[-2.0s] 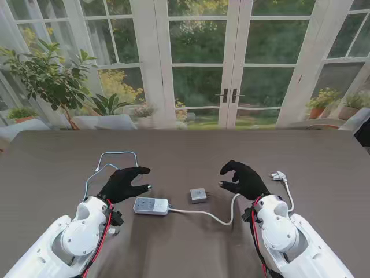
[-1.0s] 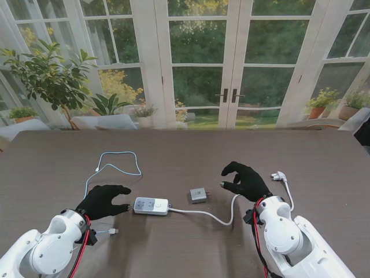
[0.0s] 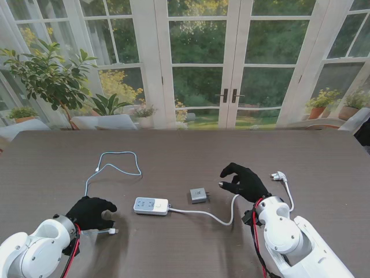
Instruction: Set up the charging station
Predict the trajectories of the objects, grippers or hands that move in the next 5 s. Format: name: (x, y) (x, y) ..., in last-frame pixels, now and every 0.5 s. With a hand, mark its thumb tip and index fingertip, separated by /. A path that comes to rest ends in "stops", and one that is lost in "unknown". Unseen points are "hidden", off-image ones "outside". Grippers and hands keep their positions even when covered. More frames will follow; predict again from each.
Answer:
left hand: (114, 224)/(116, 209) (114, 230)/(114, 217) (111, 232)/(112, 221) (108, 233)/(109, 226) (113, 230)/(113, 224) (119, 227)/(119, 221) (123, 225)/(122, 220) (129, 225)/(125, 220) (129, 213)/(126, 219) (131, 216)/(127, 222) (131, 221)/(127, 222)

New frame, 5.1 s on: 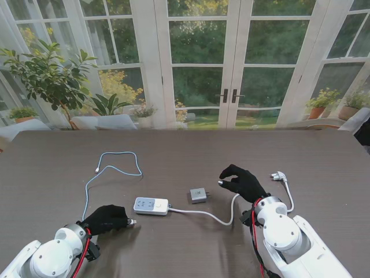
left hand: (131, 222)/(127, 222) (131, 223)/(128, 221) (132, 220)/(129, 220) (133, 216)/(130, 218) (134, 215)/(130, 218) stops
right hand: (219, 182)/(220, 178) (218, 183)/(220, 178) (211, 186)/(213, 177) (202, 193)/(202, 178) (200, 195)/(200, 180) (198, 197)/(198, 182) (196, 200)/(197, 184) (197, 201)/(198, 186) (197, 200)/(197, 185) (196, 200)/(197, 185) (195, 197)/(196, 182)

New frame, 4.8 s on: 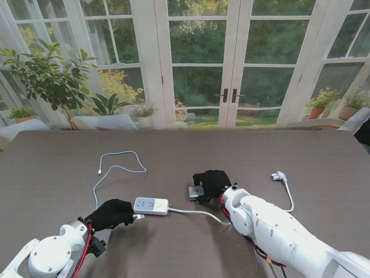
gray charger adapter: (197, 193) (194, 186) (186, 189) (177, 194) (170, 197) (168, 197) (166, 197) stops
left hand: (136, 217)/(132, 220) (138, 214)/(134, 218) (142, 208)/(138, 212) (146, 201)/(142, 205) (150, 198)/(145, 202) (151, 197)/(146, 201) (150, 197)/(146, 201) (150, 197)/(146, 201) (151, 197)/(147, 202) stops
right hand: (196, 199)/(197, 185) (193, 193)/(194, 178) (184, 196)/(186, 181) (175, 202)/(177, 186) (168, 205)/(170, 188) (166, 206)/(168, 188) (165, 206)/(167, 189) (164, 207)/(166, 190) stops

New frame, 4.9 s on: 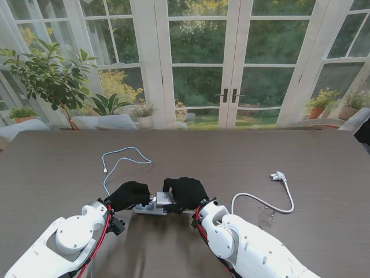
left hand: (153, 197)/(149, 202) (154, 196)/(148, 203) (154, 192)/(145, 203) (154, 194)/(147, 205) (151, 203)/(147, 207) (147, 203)/(144, 207) (144, 202)/(141, 207) (145, 201)/(142, 209) (147, 199)/(145, 210) (150, 201)/(148, 212) (146, 213)/(149, 210)

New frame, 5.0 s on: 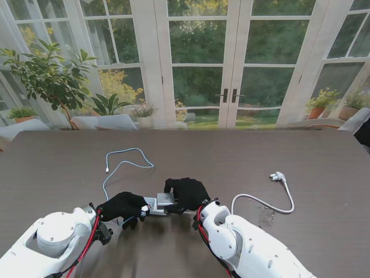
left hand: (146, 213)/(149, 210) (145, 213)/(147, 210) (147, 210)/(146, 205) (148, 204)/(146, 202) (148, 198)/(150, 208) (146, 196)/(149, 206) (147, 200)/(147, 207) (149, 202)/(149, 208) (151, 202)/(150, 209) stops

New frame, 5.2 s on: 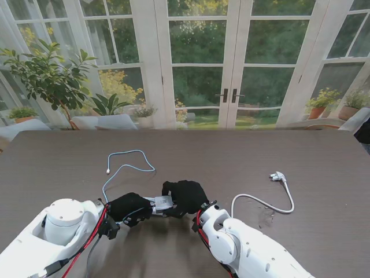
left hand: (154, 204)/(152, 210) (155, 203)/(152, 210) (155, 202)/(153, 209) (156, 199)/(155, 209) (156, 196)/(155, 210) (154, 195)/(152, 209) (147, 194)/(145, 205) (147, 205)/(144, 210) (144, 215)/(145, 211) (143, 219)/(146, 210) (142, 215)/(143, 210)

